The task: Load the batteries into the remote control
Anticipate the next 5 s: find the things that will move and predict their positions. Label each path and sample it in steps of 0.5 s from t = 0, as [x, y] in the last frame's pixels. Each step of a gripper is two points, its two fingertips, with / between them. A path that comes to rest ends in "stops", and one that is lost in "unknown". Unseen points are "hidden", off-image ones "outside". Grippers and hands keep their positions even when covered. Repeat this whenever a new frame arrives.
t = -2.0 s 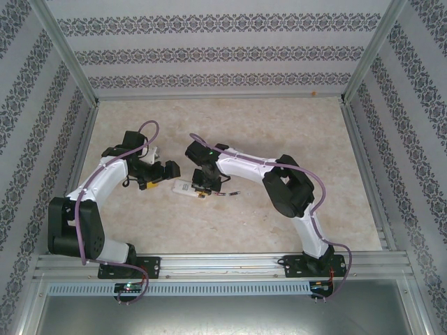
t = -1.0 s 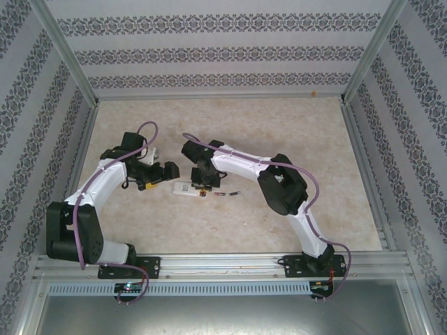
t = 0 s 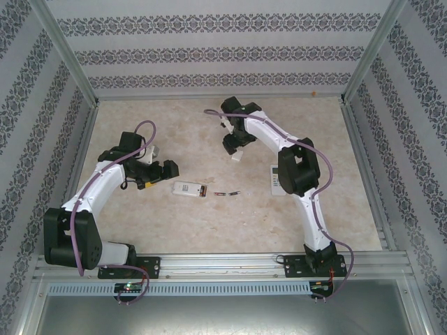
white battery cover: [237, 156] hidden hidden hidden hidden hidden hidden hidden [203, 192] stops
robot's left gripper: [156, 182]/[177, 175] [157, 183]/[177, 176] [157, 183]/[177, 176] [157, 183]/[177, 175] [158, 187]/[177, 175] [155, 187]/[174, 175] [148, 190]/[169, 179] [146, 188]/[167, 178] [146, 189]/[167, 178] [152, 192]/[170, 183] [160, 195]/[176, 189]
robot's right gripper: [233, 150]/[247, 141] [234, 161]/[244, 150] [235, 160]/[241, 152] [218, 172]/[224, 163] [204, 190]/[208, 180] [200, 191]/[205, 181] [200, 196]/[206, 186] [199, 197]/[206, 185] [199, 191]/[209, 180] [201, 193]/[214, 191] [200, 189]/[212, 188]

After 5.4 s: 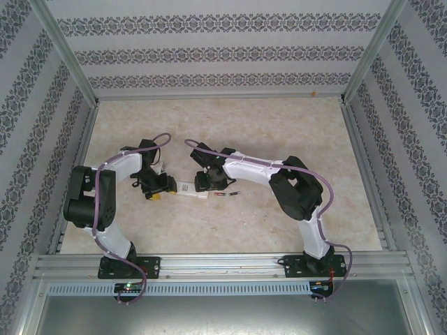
white remote control: [191, 190] [192, 190] [192, 190] [191, 190] [190, 190] [190, 190] [189, 190] [181, 185] [171, 180] [161, 174] [150, 160]
white battery cover: [203, 192] [203, 192] [203, 192] [202, 192] [201, 192] [200, 192] [200, 192] [190, 189] [179, 185] [167, 182] hidden
robot's left gripper: [161, 197]/[174, 193] [161, 197]/[173, 194] [161, 197]/[173, 194] [161, 197]/[173, 194] [161, 197]/[174, 194] [161, 197]/[175, 192] [151, 181]/[169, 168] [143, 181]/[158, 164] [151, 174]/[159, 162] [155, 170]/[156, 167] [140, 151]/[143, 151]
robot's right gripper: [202, 188]/[213, 187] [203, 184]/[213, 184] [204, 183]/[215, 184] [203, 187]/[211, 187] [203, 189]/[208, 189] [197, 190]/[209, 189] [189, 194]/[200, 178] [192, 195]/[198, 184] [166, 179]/[176, 176] [158, 177]/[169, 177] [188, 151]/[202, 152]

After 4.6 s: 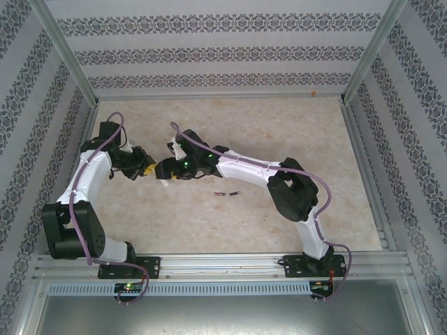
white remote control: [159, 173] [148, 156] hidden hidden hidden [149, 149] stops
white remote control: hidden [278, 180] [278, 180] [258, 172] [234, 162] [209, 151] [200, 147] [190, 141] [180, 136] [176, 128] [173, 124]
robot's left gripper: [153, 168]/[154, 166] [144, 148]/[146, 148] [150, 142]/[159, 145] [163, 129]/[186, 126] [176, 153]/[196, 143] [194, 145]/[205, 134] [188, 146]/[191, 144] [178, 149]/[181, 146] [164, 143]/[176, 125] [167, 137]/[172, 118] [167, 120]/[167, 116]
robot's right gripper: [157, 176]/[169, 176] [199, 151]/[214, 152] [248, 160]/[267, 163] [269, 175]/[290, 178] [270, 185]/[281, 186] [206, 161]/[215, 160] [192, 161]/[206, 159] [190, 172]/[200, 156] [190, 149]/[193, 146] [186, 132]/[188, 133] [177, 128]/[180, 133]

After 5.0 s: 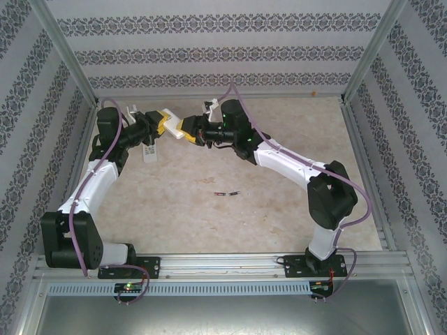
white remote control: [173, 124] [173, 125] [172, 122] [179, 133] [185, 143] [186, 142] [188, 139] [192, 145] [197, 160] [203, 175] [205, 181]
white battery cover: [181, 132] [181, 144] [194, 175] [204, 193] stops
robot's left gripper: [167, 120]/[167, 116] [166, 123]/[166, 120] [162, 108]/[163, 105] [168, 131]/[170, 129] [181, 137]/[183, 135] [180, 138]/[182, 136] [179, 134]/[181, 133] [154, 139]/[174, 133] [147, 156]/[170, 152] [150, 159]/[172, 154] [154, 164]/[175, 159]
robot's right gripper: [177, 128]/[180, 133] [181, 142]/[184, 146] [190, 160]/[191, 162] [215, 150]/[226, 154] [175, 148]/[189, 136] [183, 159]/[196, 148] [184, 152]/[192, 147] [208, 156]/[212, 147] [214, 182]/[212, 172] [212, 179]/[218, 165] [216, 192]/[222, 187]

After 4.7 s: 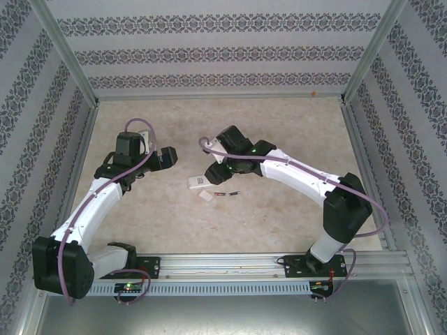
black and red battery: [219, 194] hidden hidden hidden hidden hidden hidden hidden hidden [218, 179] [218, 180]
robot's left gripper: [151, 159]/[173, 154] [154, 165]/[176, 159] [155, 166]/[176, 160] [155, 166]/[176, 160] [159, 167]/[179, 162] [163, 169]/[183, 164] [164, 169]/[183, 164] [164, 169]/[183, 164] [164, 169]/[183, 164] [178, 178]/[190, 175] [183, 183]/[193, 179]
robot's right gripper: [209, 176]/[218, 168] [217, 193]/[223, 187] [218, 196]/[223, 191] [220, 195]/[221, 194] [216, 173]/[218, 172] [217, 175]/[220, 175] [215, 178]/[220, 176] [217, 178]/[220, 177] [217, 180]/[223, 179] [220, 170]/[224, 170] [216, 171]/[220, 171]

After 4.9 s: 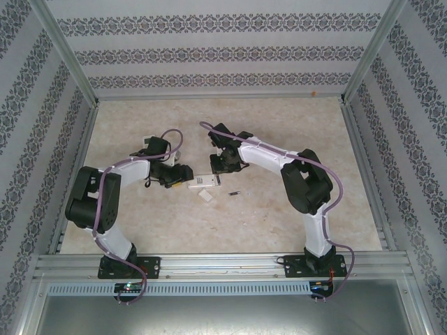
robot's right gripper: [217, 171]/[221, 170] [216, 173]/[219, 173] [216, 176]/[219, 175] [217, 177]/[219, 177] [225, 184]/[227, 183] [215, 176]/[222, 176] [214, 175]/[219, 175] [217, 177]/[220, 177] [218, 178]/[220, 178] [223, 187]/[225, 187] [215, 170]/[220, 170]

